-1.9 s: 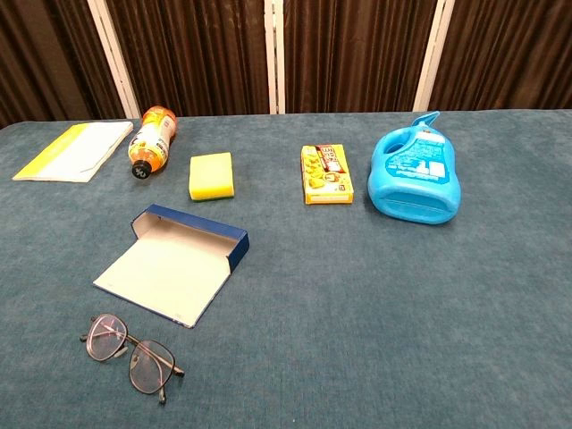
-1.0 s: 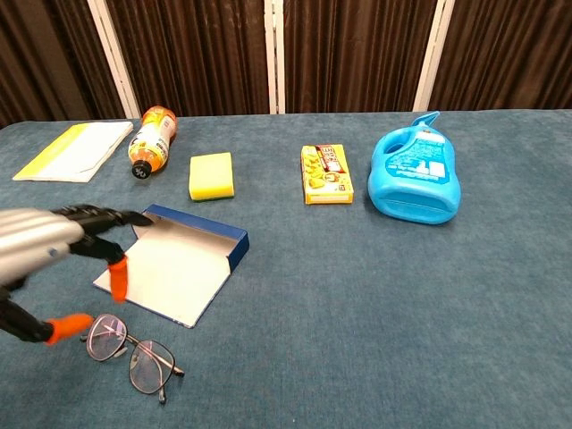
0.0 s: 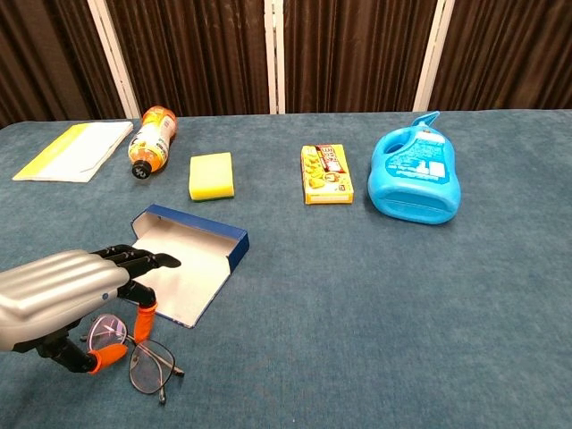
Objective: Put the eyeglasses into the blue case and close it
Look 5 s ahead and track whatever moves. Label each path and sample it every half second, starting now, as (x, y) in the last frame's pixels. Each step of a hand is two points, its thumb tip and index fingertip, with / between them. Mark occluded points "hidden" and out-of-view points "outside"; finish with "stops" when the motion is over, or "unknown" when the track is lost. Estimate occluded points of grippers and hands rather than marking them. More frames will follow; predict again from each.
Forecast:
eyeglasses: (131, 355) (133, 350) (135, 288) (163, 255) (183, 250) (189, 256) (191, 254) (200, 250) (205, 246) stops
left robot hand: (126, 349)/(139, 342) (131, 342)/(135, 340) (132, 281)/(136, 278) (161, 251)/(164, 249) (176, 245)/(198, 206) (175, 255)/(217, 178) (183, 266)/(232, 181) (198, 267)/(245, 181) (203, 256)/(248, 172) (215, 262)/(264, 174) (232, 268)/(279, 181)

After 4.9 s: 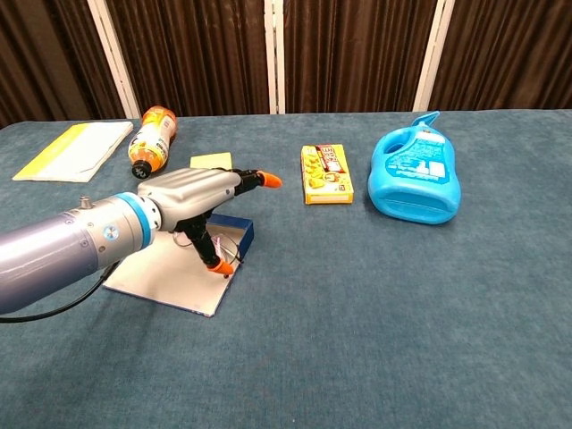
eyeglasses: (206, 245) (199, 240) (199, 240) (198, 239) (194, 235) (194, 235) (194, 235) (194, 235) (194, 235) (194, 234) (198, 229)
blue glasses case: (181, 257) (181, 256) (181, 256) (181, 256) (181, 256) (181, 256) (181, 256) (181, 256) (181, 256) (182, 256) (188, 247)
left robot hand: (233, 271)/(282, 183) (226, 256)/(269, 171) (225, 259)/(268, 174) (223, 260)/(265, 175) (219, 249)/(259, 165) (206, 235)/(248, 145) (111, 283)/(153, 224) (128, 302)/(169, 243) (145, 305)/(184, 248) (155, 303)/(191, 249) (159, 287)/(192, 249)

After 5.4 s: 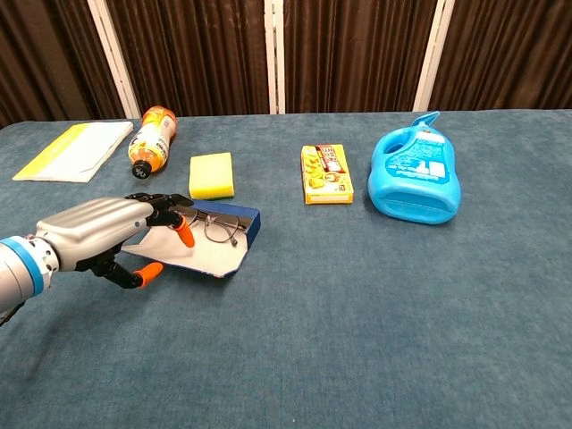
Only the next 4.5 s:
eyeglasses: (202, 223) (202, 223) (188, 244) (156, 269) hidden hidden hidden hidden hidden hidden
blue glasses case: (196, 235) (198, 231) (184, 251) (154, 272) (152, 278) stops
left robot hand: (162, 265)/(192, 247) (172, 253)/(195, 241) (153, 259)/(163, 259) (118, 260)/(129, 265) (135, 262)/(145, 264) (151, 261)/(191, 209) (129, 282)/(194, 195) (130, 294)/(182, 226) (139, 302)/(169, 265) (130, 291)/(202, 205)

